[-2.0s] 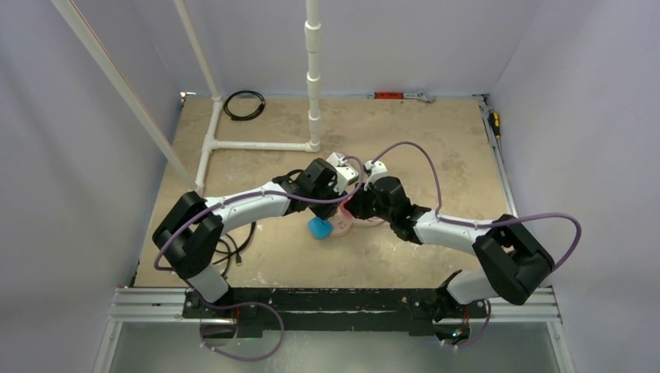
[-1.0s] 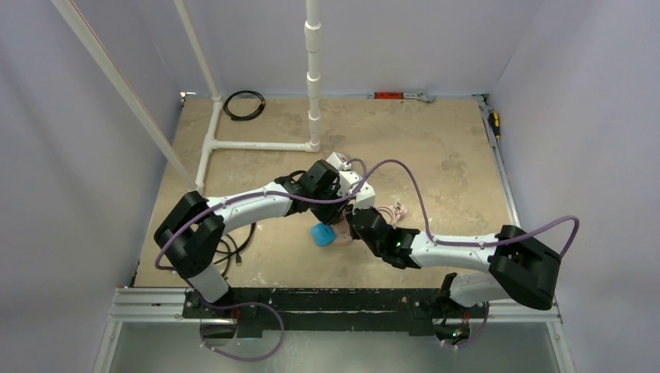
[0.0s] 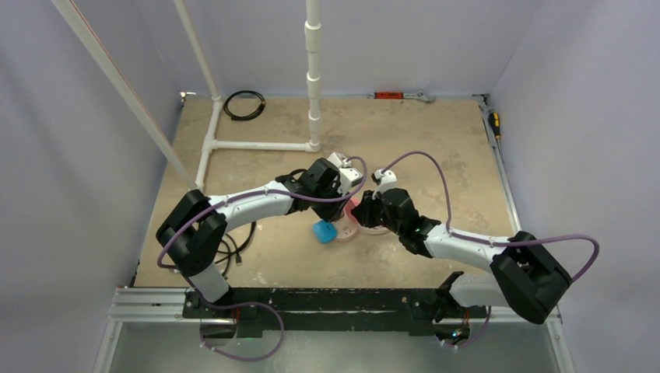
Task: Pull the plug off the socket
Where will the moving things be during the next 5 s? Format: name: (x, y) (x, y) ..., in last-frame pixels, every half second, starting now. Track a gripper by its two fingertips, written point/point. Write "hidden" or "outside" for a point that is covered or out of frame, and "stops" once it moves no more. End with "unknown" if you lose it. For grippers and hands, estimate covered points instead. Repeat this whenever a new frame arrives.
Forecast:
bright pink plug: (353, 210) (353, 214) hidden (352, 212) (356, 208) (354, 211) hidden (357, 207) (359, 204) (357, 205) (366, 197)
robot's right gripper: (353, 210)/(357, 209) (351, 215)/(355, 213) (346, 215)/(350, 213) (353, 210)/(357, 209) (356, 209)/(360, 208) (353, 213)/(357, 211) (348, 214)/(353, 212) (358, 207)/(362, 206) (359, 205)/(363, 205) (354, 207)/(358, 206) (371, 200)/(375, 200)

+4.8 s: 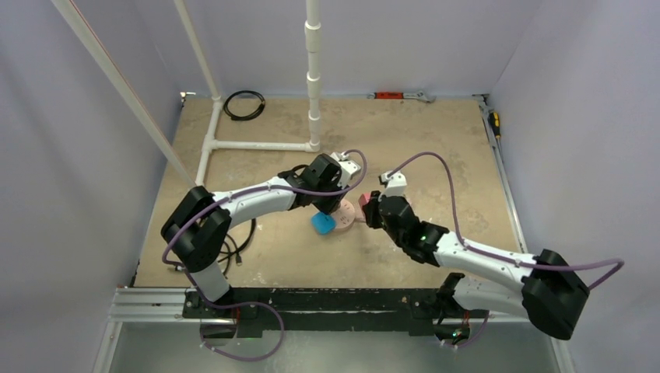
bright pink plug: (366, 202) (365, 185) (361, 174) stops
robot's left gripper: (330, 203)/(335, 208) (317, 198)/(334, 213) (309, 181)/(330, 196) (305, 179)/(327, 193) (305, 182)/(327, 196) (303, 181)/(326, 195) (291, 171)/(315, 181) stops
robot's right gripper: (364, 206)/(369, 205) (374, 192)/(378, 192) (361, 174)/(365, 174) (355, 171)/(359, 172) (357, 169)/(363, 171) (358, 164)/(374, 168) (363, 161)/(383, 160) (324, 212)/(343, 200) (314, 208)/(330, 198) (316, 208)/(332, 198) (319, 206)/(328, 201)

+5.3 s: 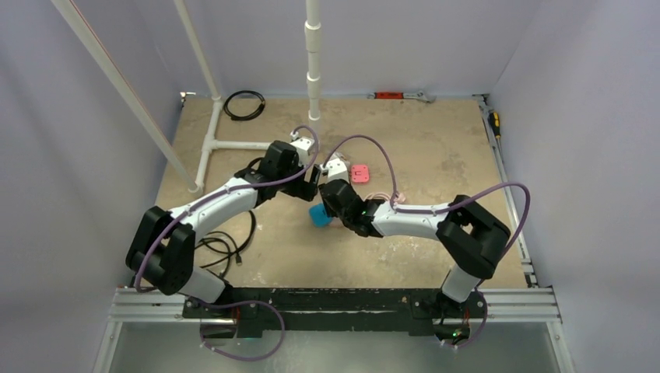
round pink socket: (336, 211) (350, 203) (350, 203) (351, 203) (353, 202) (355, 202) hidden (356, 203) stops
blue plug: (320, 215) (333, 201) (334, 201) (335, 199) stops
robot's left gripper: (295, 183)/(317, 191) (314, 198)/(333, 204) (327, 206)/(342, 207) (331, 207)/(340, 207) stops
robot's right gripper: (329, 199)/(341, 195) (345, 188)/(357, 187) (344, 189)/(355, 188) (344, 189)/(356, 187) (347, 188)/(359, 187) stops

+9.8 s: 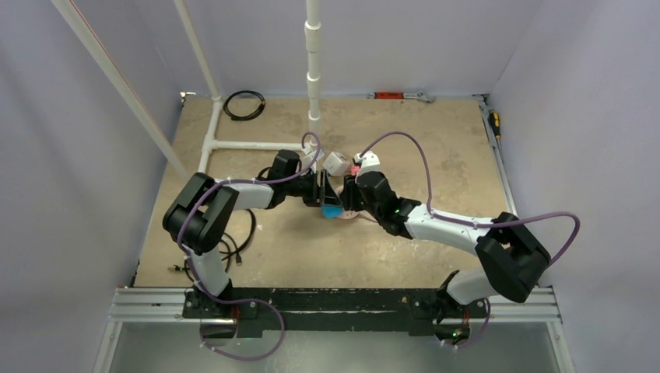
round pink socket: (347, 203) (348, 202) (349, 201) (349, 203) (349, 204) (350, 201) (352, 202) (351, 204) (348, 203) (338, 196) (329, 193)
blue plug: (331, 209) (332, 208) (333, 207) (333, 209) (333, 210) (334, 207) (337, 208) (336, 209) (332, 209) (324, 203) (316, 200)
coiled pink cord: (384, 210) (384, 210) (384, 210) (384, 210) (384, 210) (384, 210) (385, 210) (385, 210) (384, 210) (378, 206) (369, 202)
robot's left gripper: (336, 205)/(343, 204) (336, 204)/(343, 203) (336, 204)/(343, 202) (337, 204)/(344, 203) (337, 206)/(344, 205) (337, 203)/(344, 202) (339, 203)/(347, 203) (339, 205)/(346, 205) (335, 206)/(343, 206) (328, 198)/(336, 198) (318, 193)/(327, 194)
robot's right gripper: (341, 195)/(352, 192) (343, 193)/(353, 191) (345, 192)/(355, 190) (345, 194)/(356, 192) (344, 196)/(356, 193) (347, 192)/(357, 191) (351, 193)/(361, 191) (349, 196)/(360, 194) (350, 193)/(362, 191) (365, 179)/(377, 179) (350, 176)/(361, 175)

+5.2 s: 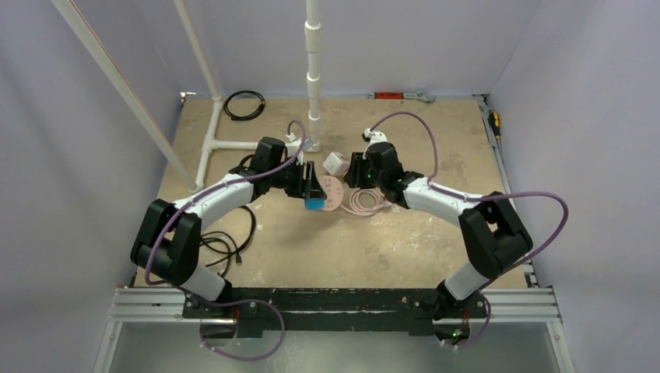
round pink socket: (328, 194) (329, 196) (336, 205) (347, 211) (345, 214) (342, 216) (342, 215) (343, 214) (345, 214) stops
blue plug: (315, 202) (316, 204) (322, 212) (331, 221) (329, 223) (325, 222) (325, 222) (325, 216) (326, 216) (329, 215) (331, 212)
coiled pink cord: (367, 202) (367, 203) (372, 208) (381, 212) (383, 212) (384, 211) stops
robot's left gripper: (317, 195)/(326, 196) (317, 196)/(326, 197) (325, 208)/(334, 209) (336, 219)/(344, 220) (325, 216)/(342, 221) (306, 190)/(326, 193) (280, 162)/(305, 165) (266, 159)/(292, 160) stops
robot's right gripper: (346, 178)/(357, 177) (343, 183)/(353, 183) (341, 180)/(360, 179) (353, 176)/(377, 174) (356, 198)/(380, 195) (340, 216)/(364, 206) (317, 229)/(344, 214) (310, 232)/(334, 216) (323, 229)/(344, 215) (330, 222)/(343, 215) (334, 217)/(337, 215)

